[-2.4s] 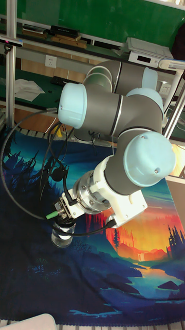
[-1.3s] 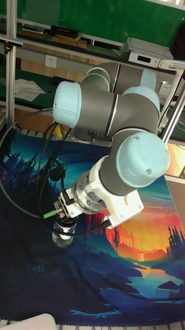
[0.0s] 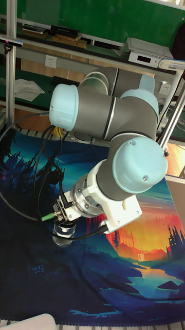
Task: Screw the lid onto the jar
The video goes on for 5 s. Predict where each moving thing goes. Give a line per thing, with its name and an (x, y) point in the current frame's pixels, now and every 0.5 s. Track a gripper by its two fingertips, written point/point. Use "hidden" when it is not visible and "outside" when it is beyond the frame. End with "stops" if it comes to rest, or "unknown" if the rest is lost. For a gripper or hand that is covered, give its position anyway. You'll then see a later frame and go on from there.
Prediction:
robot gripper: (64, 218)/(69, 217) (64, 218)/(69, 217) (65, 218)/(70, 217) (65, 218)/(70, 217) (66, 219)/(71, 217) (66, 218)/(71, 218) (66, 218)/(71, 218) (66, 218)/(71, 218) (66, 218)/(72, 218) (67, 218)/(73, 218) (68, 217)/(73, 217)

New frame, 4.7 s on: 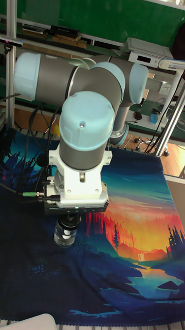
black jar lid: (70, 220) (70, 220) (69, 218) (69, 217) (69, 215) (69, 217) (69, 218) stops
robot gripper: (68, 218)/(73, 218) (68, 217)/(74, 217) (68, 215)/(73, 215) (67, 213)/(72, 213) (67, 211)/(72, 211) (66, 214)/(72, 214) (67, 215)/(72, 216) (67, 216)/(72, 216) (67, 215)/(72, 216) (67, 216)/(72, 216) (67, 217)/(73, 217)

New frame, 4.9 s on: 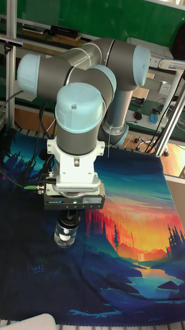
robot gripper: (67, 216)/(73, 217) (64, 219)/(73, 220) (62, 220)/(75, 220) (60, 220)/(77, 218) (60, 218)/(82, 214) (60, 217)/(86, 210) (61, 216)/(84, 209) (65, 215)/(78, 211) (67, 215)/(74, 213) (67, 215)/(72, 214) (66, 216)/(70, 215)

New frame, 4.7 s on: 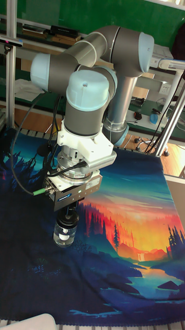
black jar lid: (68, 219) (67, 220) (66, 221) (67, 221) (67, 223) (67, 224) (68, 223) (69, 222) (70, 222) stops
clear glass jar: (65, 234) (64, 235) (63, 235) (64, 235) (65, 236) (66, 236) (66, 236) stops
robot gripper: (66, 215)/(71, 214) (65, 217)/(70, 215) (64, 218)/(69, 216) (65, 218)/(70, 217) (64, 220)/(70, 220) (64, 221)/(70, 221) (66, 220)/(71, 220) (66, 219)/(73, 219) (64, 220)/(76, 220) (64, 220)/(79, 219) (65, 218)/(81, 218)

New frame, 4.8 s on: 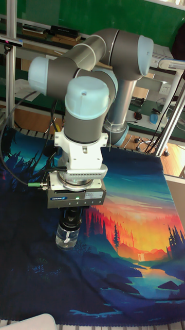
black jar lid: (71, 221) (71, 221) (71, 221) (72, 221) (74, 223) (74, 225) stops
clear glass jar: (67, 237) (67, 237) (67, 237) (68, 237) (70, 238) (71, 240) stops
robot gripper: (64, 219)/(80, 218) (65, 218)/(81, 217) (67, 217)/(82, 216) (71, 219)/(79, 217) (73, 221)/(77, 218) (74, 223)/(77, 219) (75, 224)/(78, 218) (75, 225)/(78, 217) (75, 225)/(78, 216) (75, 225)/(77, 216) (74, 224)/(76, 217)

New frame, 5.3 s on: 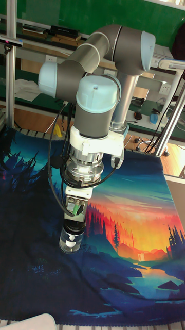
black jar lid: (74, 225) (74, 225) (75, 224) (75, 224) (74, 225) (74, 225) (72, 226) (70, 227) (68, 228) stops
clear glass jar: (71, 240) (71, 240) (72, 240) (72, 240) (71, 240) (71, 241) (70, 241) (67, 242) (65, 243) stops
robot gripper: (74, 223)/(75, 219) (74, 223)/(75, 219) (74, 223)/(76, 219) (74, 222)/(76, 219) (74, 223)/(75, 219) (73, 224)/(75, 220) (71, 224)/(74, 221) (69, 225)/(72, 222) (66, 226)/(70, 223) stops

